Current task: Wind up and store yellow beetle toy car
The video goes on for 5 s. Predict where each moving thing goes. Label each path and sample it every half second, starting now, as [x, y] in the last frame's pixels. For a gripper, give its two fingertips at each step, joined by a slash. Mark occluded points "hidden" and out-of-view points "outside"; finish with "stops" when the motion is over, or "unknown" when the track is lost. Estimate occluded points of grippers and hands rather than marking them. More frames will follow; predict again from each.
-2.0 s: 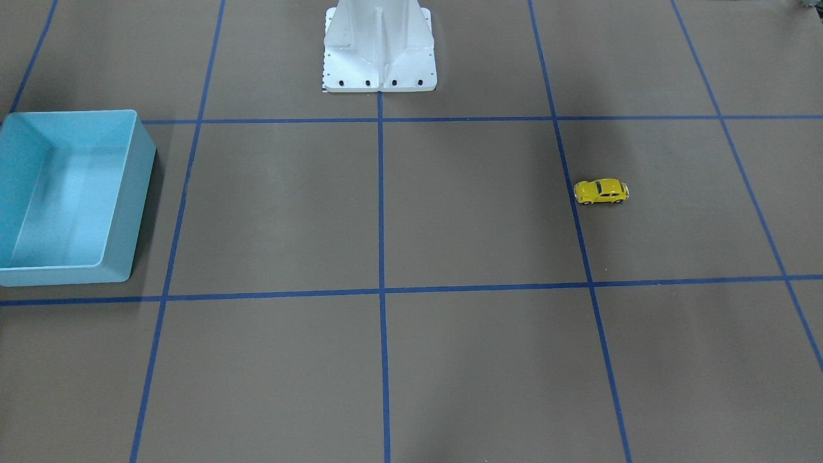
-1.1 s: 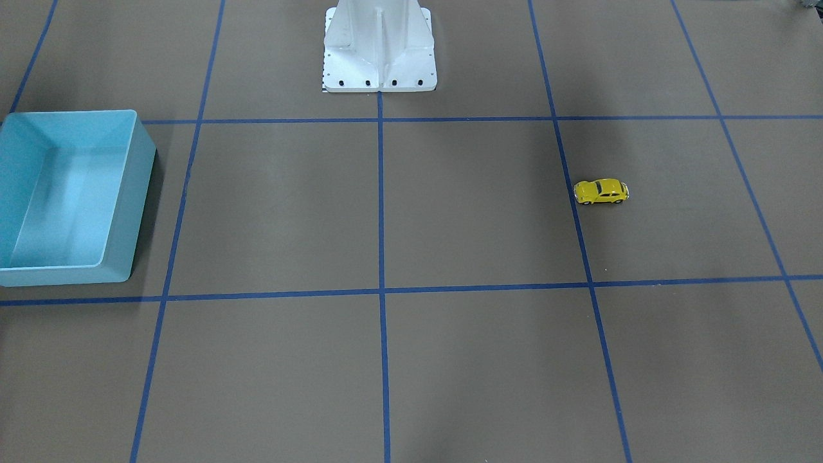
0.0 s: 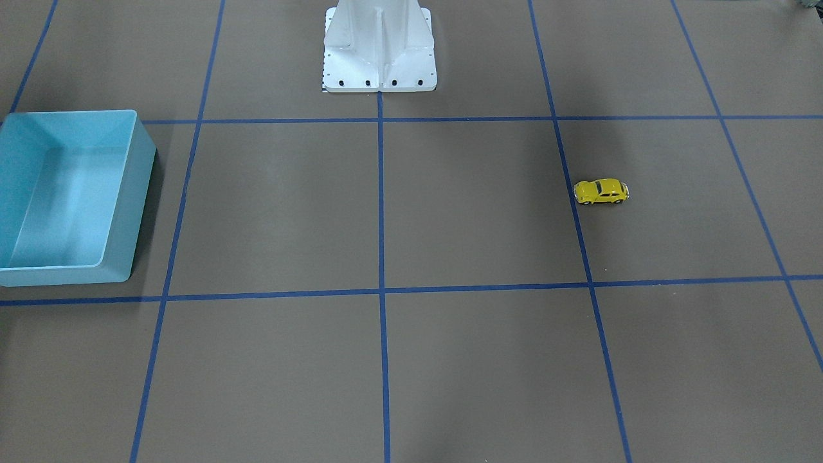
robot's left gripper: outside outside/[805, 134] [773, 158]/[719, 134] [719, 176]/[680, 137] [623, 173]/[607, 132] [598, 170]/[589, 131] [607, 179]/[597, 141] [604, 197]/[595, 160] [605, 201]/[596, 164] [607, 205]/[597, 168] [603, 207]/[593, 170]

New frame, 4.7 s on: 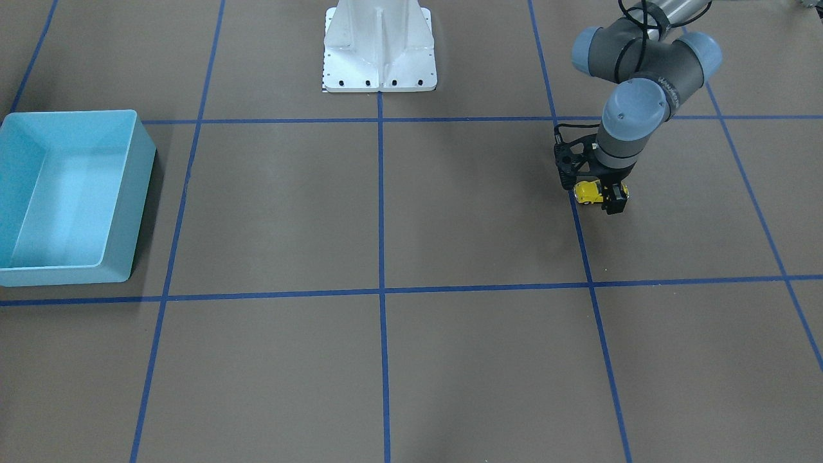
robot's left gripper: [606, 206]/[595, 169] [602, 207]/[592, 170] [600, 206]/[590, 169] [599, 204]/[590, 167] [599, 201]/[590, 167] [597, 197]/[590, 168] [599, 187]/[594, 169] [600, 183]/[596, 166] [602, 185]/[598, 168] [594, 191]/[591, 174] [595, 191]/[592, 173]

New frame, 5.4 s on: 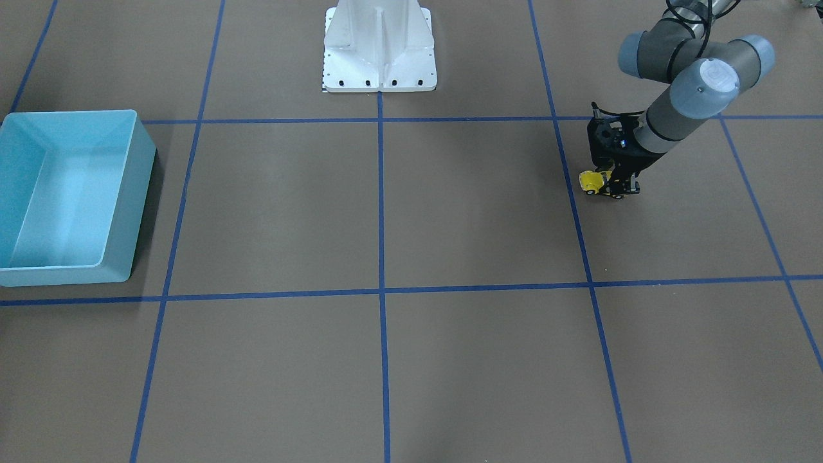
yellow beetle toy car: [606, 183] [615, 181] [627, 180] [640, 180] [652, 180] [666, 178] [661, 176] [617, 174] [455, 172] [294, 170] [185, 166]
robot's left gripper: [602, 190]/[599, 173] [612, 188]/[609, 171] [622, 185]/[619, 168] [636, 188]/[633, 171] [652, 185]/[649, 169] [662, 184]/[659, 168] [676, 183]/[672, 166] [691, 189]/[682, 153] [691, 188]/[682, 152] [687, 195]/[673, 157] [713, 202]/[689, 165]

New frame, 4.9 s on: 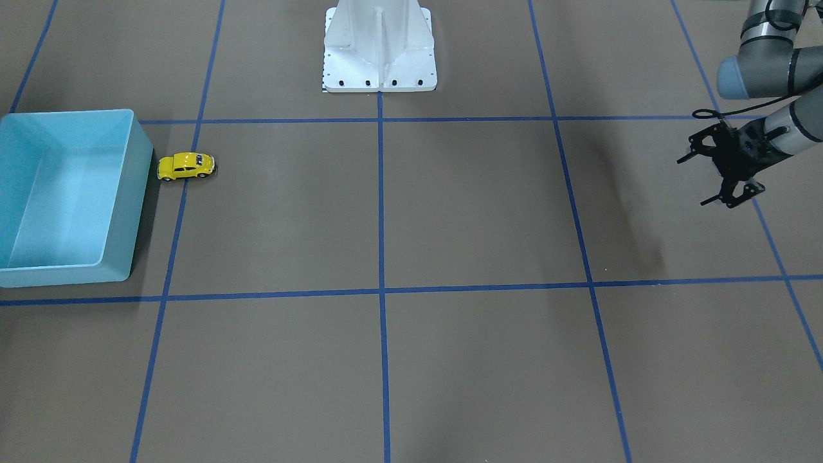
robot's left gripper: [701, 201]/[680, 164] [765, 203]/[730, 171] outside/[788, 185] outside/[820, 183] outside outside stops
robot's right gripper: outside outside outside [56, 197]/outside [172, 175]/[125, 209] [188, 153]/[159, 193] [192, 146]/[179, 186] [197, 148]/[189, 186] [191, 144]/[185, 180] [198, 146]/[194, 181] [198, 151]/[195, 182]

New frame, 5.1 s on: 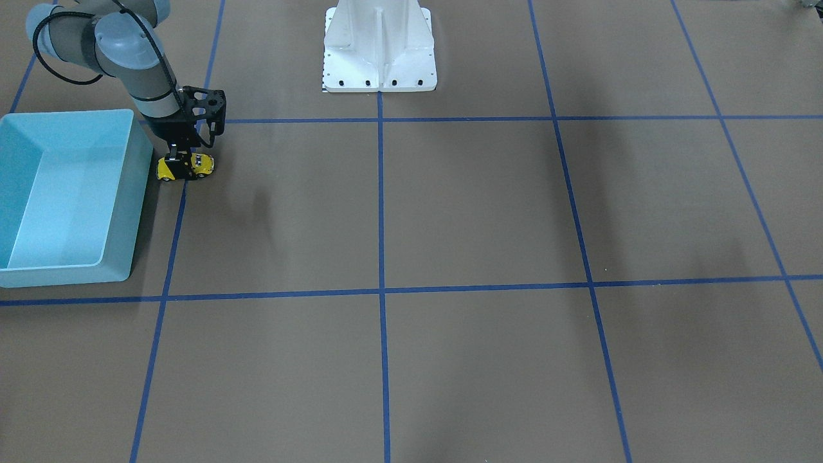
yellow beetle toy car: [185, 166] [175, 150] [165, 134] [154, 119] [103, 150] [58, 179] [49, 187] [48, 188] [53, 195] [60, 201] [63, 203]
robot's right gripper: [197, 153]/[195, 182] [196, 159]/[195, 178] [194, 134]/[191, 153] [152, 113]/[147, 134] [79, 126]/[75, 149] [75, 173]/[71, 195] [64, 181]/[59, 202] [63, 183]/[59, 205] [69, 191]/[65, 212] [74, 182]/[69, 213] [37, 172]/[18, 215]

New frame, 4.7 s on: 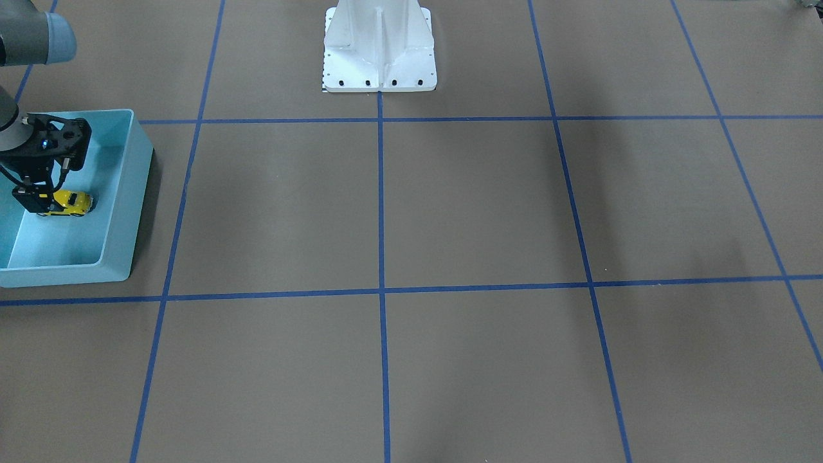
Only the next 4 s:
robot's right gripper: [69, 173]/[60, 214] outside outside outside outside outside outside outside outside

